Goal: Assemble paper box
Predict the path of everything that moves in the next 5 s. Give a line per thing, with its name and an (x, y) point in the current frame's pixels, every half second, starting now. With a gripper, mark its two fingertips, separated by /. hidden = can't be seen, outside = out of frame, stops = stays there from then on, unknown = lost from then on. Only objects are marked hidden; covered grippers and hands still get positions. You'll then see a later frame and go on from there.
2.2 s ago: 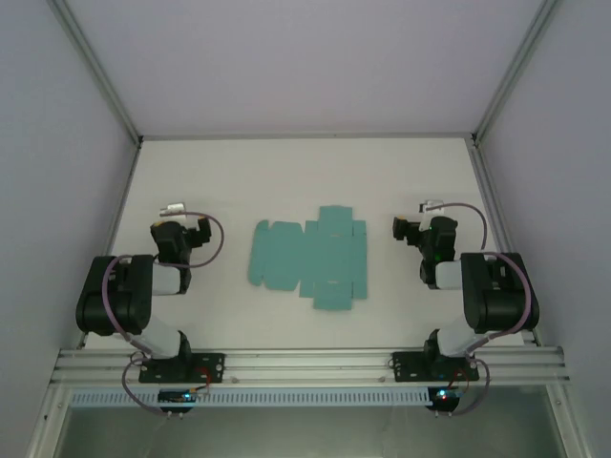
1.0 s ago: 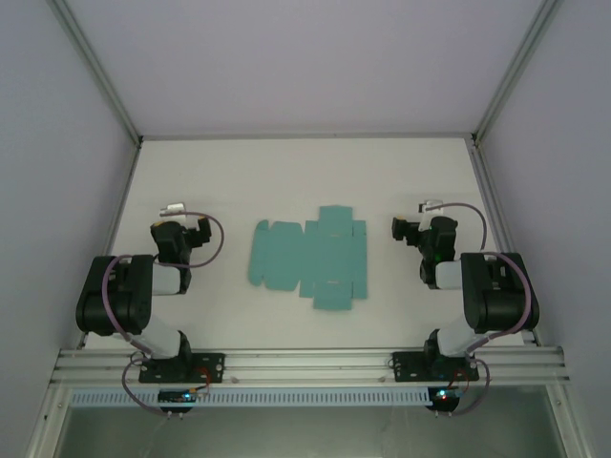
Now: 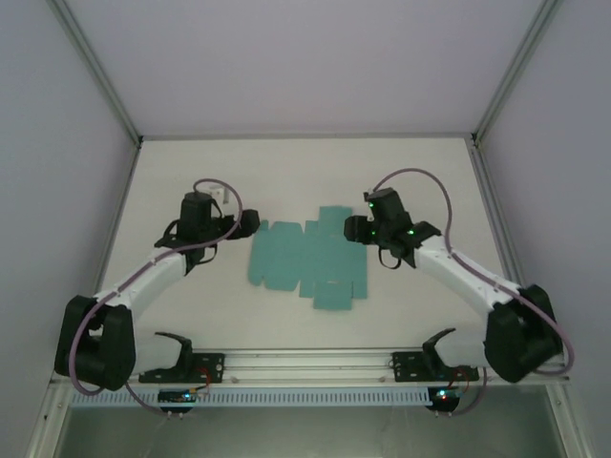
teal paper box blank: (313, 257) (312, 253) (308, 240) (304, 224) (304, 216) (306, 213) (306, 211) (310, 226) (310, 248) (306, 258) (303, 260)
robot's left gripper: (223, 215)/(252, 212) (238, 243)/(264, 238) (262, 242)/(269, 241) (263, 227)/(264, 227) (252, 215)/(253, 215) (253, 214)/(254, 214) (252, 214)/(252, 214) (227, 233)/(248, 223) (212, 255)/(240, 243) (223, 240)/(249, 228) (237, 211)/(262, 200)
robot's right gripper: (348, 223)/(365, 223) (345, 251)/(356, 252) (342, 245)/(352, 246) (359, 222)/(383, 224) (358, 224)/(372, 223) (358, 220)/(365, 219) (358, 216)/(360, 215) (355, 223)/(355, 223) (341, 220)/(341, 220) (325, 218)/(325, 218) (310, 215)/(310, 215)

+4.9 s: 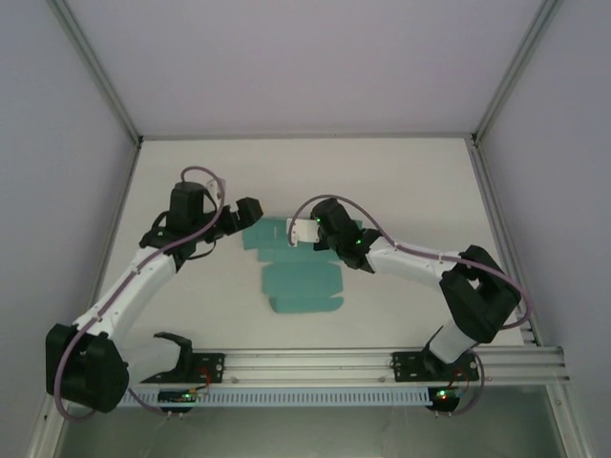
teal paper box blank: (302, 260) (306, 260) (309, 260) (305, 260) (301, 260) (298, 256) (295, 252) (293, 244) (299, 245) (305, 247) (304, 249)
robot's left gripper: (234, 217)/(259, 206) (264, 205)/(285, 199) (275, 213)/(293, 207) (259, 210)/(286, 203) (265, 213)/(286, 207) (280, 222)/(296, 219) (289, 216)/(305, 213) (258, 220)/(284, 215) (216, 243)/(246, 232) (233, 240)/(254, 236) (256, 234)/(263, 233)
robot's right gripper: (311, 215)/(311, 214) (312, 215)/(312, 215) (314, 215)/(314, 215) (316, 215)/(316, 215) (316, 215)/(316, 215) (313, 213)/(313, 213) (310, 211)/(310, 211) (317, 201)/(317, 201) (319, 208)/(319, 208) stops

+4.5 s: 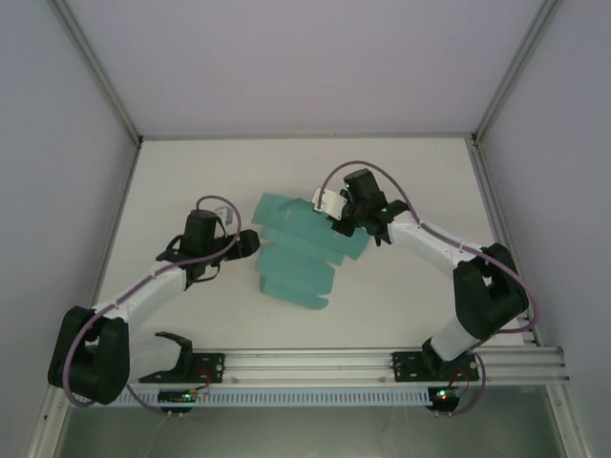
teal paper box blank: (305, 247) (304, 249) (303, 250) (298, 251) (288, 253) (290, 250) (296, 247) (299, 244) (293, 230) (306, 243) (310, 240)
robot's left gripper: (233, 240)/(255, 235) (256, 234)/(263, 233) (267, 231)/(268, 231) (256, 231)/(264, 232) (238, 225)/(250, 225) (248, 227)/(248, 227) (254, 231)/(255, 231) (278, 236)/(279, 236) (283, 234)/(306, 246) (234, 213)/(266, 215) (199, 230)/(228, 219)

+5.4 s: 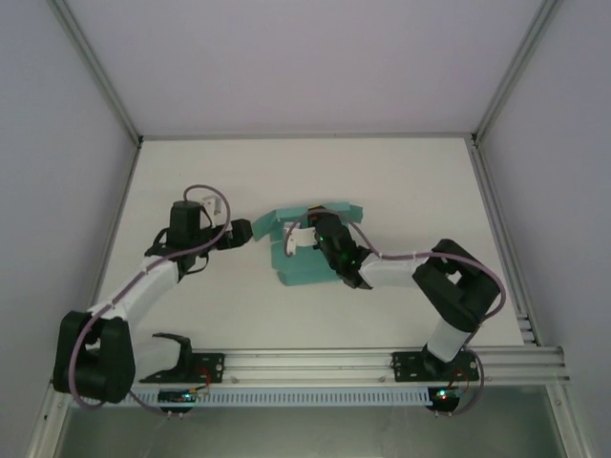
teal paper box blank: (308, 239) (306, 241) (306, 239) (308, 241) (311, 243) (316, 244) (320, 246) (321, 247) (320, 247) (315, 242) (319, 247)
robot's left gripper: (219, 229)/(247, 224) (217, 216)/(246, 208) (223, 214)/(249, 207) (213, 212)/(240, 205) (253, 226)/(268, 228) (261, 219)/(276, 222) (270, 214)/(284, 213) (278, 239)/(290, 240) (262, 233)/(282, 235) (216, 232)/(245, 226) (259, 224)/(276, 225)

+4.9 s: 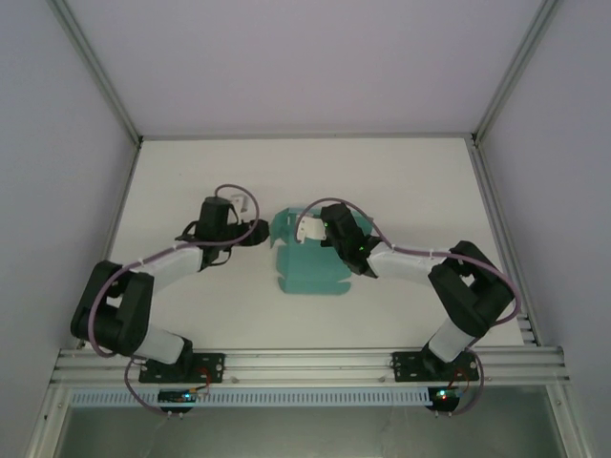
teal paper box blank: (318, 247) (324, 247) (330, 246) (323, 243) (313, 242) (309, 238) (308, 236) (310, 242) (312, 250) (311, 255) (311, 257)
robot's left gripper: (248, 225)/(266, 224) (273, 227)/(288, 229) (295, 226)/(306, 227) (252, 233)/(277, 232) (265, 251)/(282, 252) (277, 237)/(278, 237) (276, 240)/(276, 240) (241, 243)/(264, 236) (248, 221)/(261, 218) (279, 231)/(285, 231) (274, 247)/(280, 248)
robot's right gripper: (323, 209)/(323, 209) (324, 209)/(324, 209) (329, 209)/(329, 209) (329, 205)/(329, 205) (330, 203)/(330, 203) (340, 200)/(340, 200) (343, 193)/(343, 193) (338, 204)/(338, 204) (330, 208)/(330, 208) (322, 209)/(322, 209) (313, 218)/(313, 218)

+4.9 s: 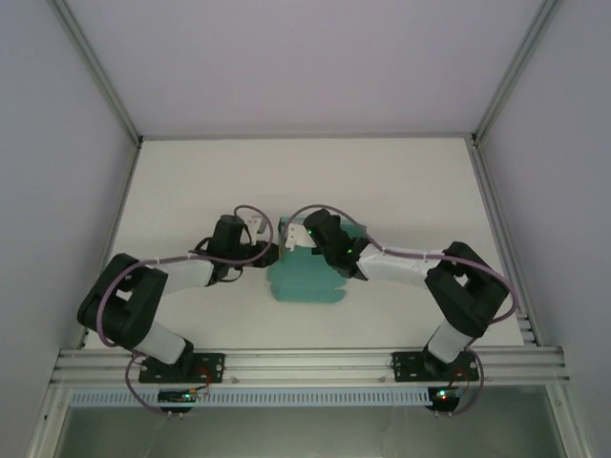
teal paper box blank: (312, 258) (309, 257) (307, 255) (307, 254) (306, 254) (305, 252) (305, 251) (302, 249) (300, 251) (296, 255) (295, 256)
robot's left gripper: (274, 247)/(280, 247) (268, 243)/(277, 245) (276, 239)/(282, 241) (276, 233)/(284, 234) (278, 227)/(280, 227) (279, 226)/(281, 226) (278, 223)/(280, 223) (275, 220)/(277, 220) (259, 229)/(276, 229) (262, 228)/(279, 229) (262, 234)/(292, 242)
robot's right gripper: (315, 217)/(315, 217) (309, 220)/(309, 220) (309, 221)/(309, 221) (310, 220)/(310, 220) (309, 220)/(309, 219) (330, 219)/(334, 209) (328, 215)/(328, 214) (326, 215)/(326, 215) (322, 218)/(322, 218) stops

